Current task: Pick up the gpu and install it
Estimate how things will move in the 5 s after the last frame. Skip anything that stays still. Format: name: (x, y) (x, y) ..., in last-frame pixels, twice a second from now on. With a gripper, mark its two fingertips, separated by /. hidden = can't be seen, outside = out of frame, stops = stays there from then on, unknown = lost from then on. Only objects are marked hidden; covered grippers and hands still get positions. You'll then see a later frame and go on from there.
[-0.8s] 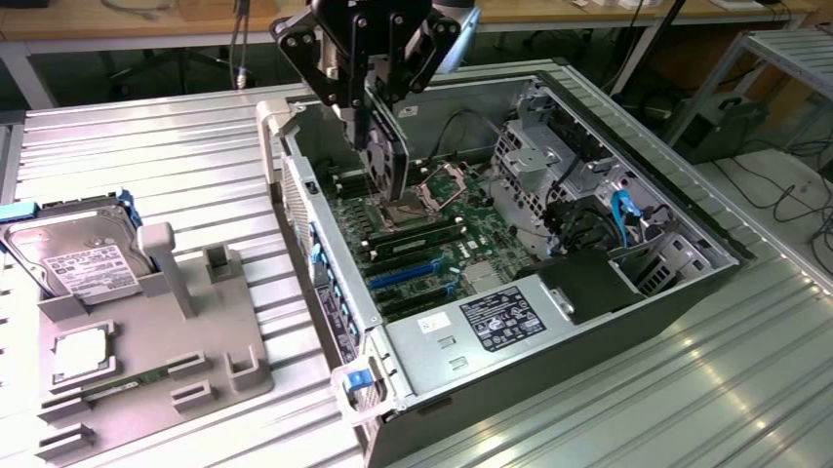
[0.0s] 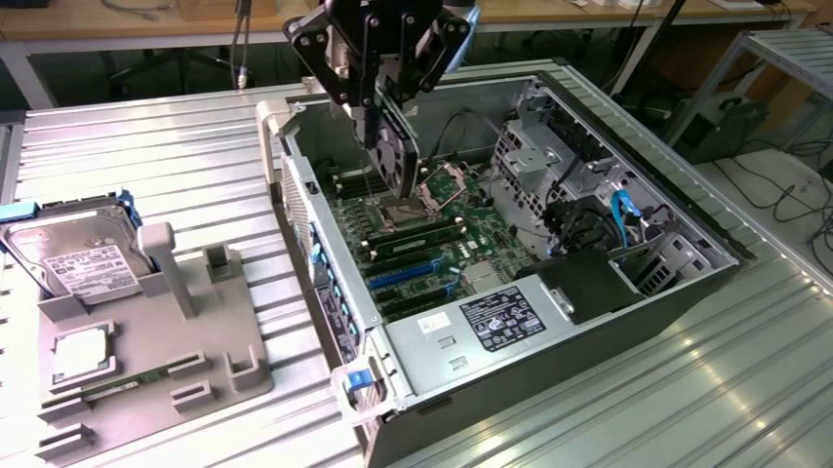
graphics card with fan: (387, 139) (394, 138) (401, 136) (406, 136) (415, 134) (419, 134) (423, 134) (426, 133) (433, 131) (441, 130) (450, 128)
gripper: (389, 139)/(369, 143) (394, 138)/(375, 142) (402, 137)/(382, 141) (406, 137)/(387, 140) (416, 135)/(397, 139) (419, 135)/(401, 138) (422, 134)/(404, 138) (425, 134)/(407, 137) (431, 133)/(412, 137) (438, 132)/(420, 135) (448, 130)/(431, 134)

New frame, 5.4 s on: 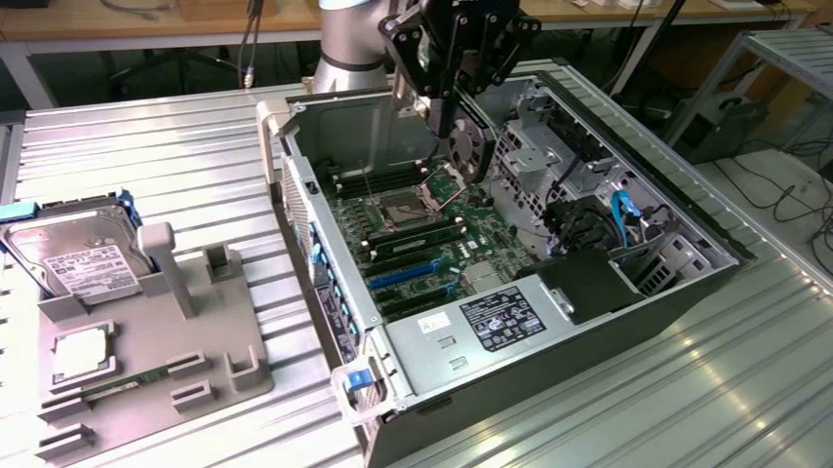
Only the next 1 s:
graphics card with fan: (461, 127) (470, 126) (485, 125)
gripper: (458, 129)/(441, 132) (466, 128)/(449, 131) (481, 126)/(464, 129)

